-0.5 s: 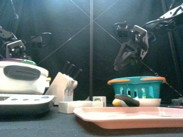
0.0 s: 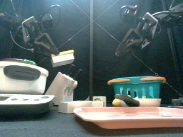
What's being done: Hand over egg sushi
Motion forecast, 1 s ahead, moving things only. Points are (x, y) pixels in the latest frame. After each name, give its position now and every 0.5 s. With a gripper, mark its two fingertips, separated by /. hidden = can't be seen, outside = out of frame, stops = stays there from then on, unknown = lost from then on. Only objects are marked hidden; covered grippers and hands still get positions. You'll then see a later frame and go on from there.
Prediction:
egg sushi: (63, 58) (90, 46) (110, 43)
left gripper: (58, 54)/(54, 56) (84, 42)/(80, 45) (103, 41)/(99, 46)
right gripper: (117, 54)/(117, 55) (121, 29)/(116, 44) (118, 33)/(114, 49)

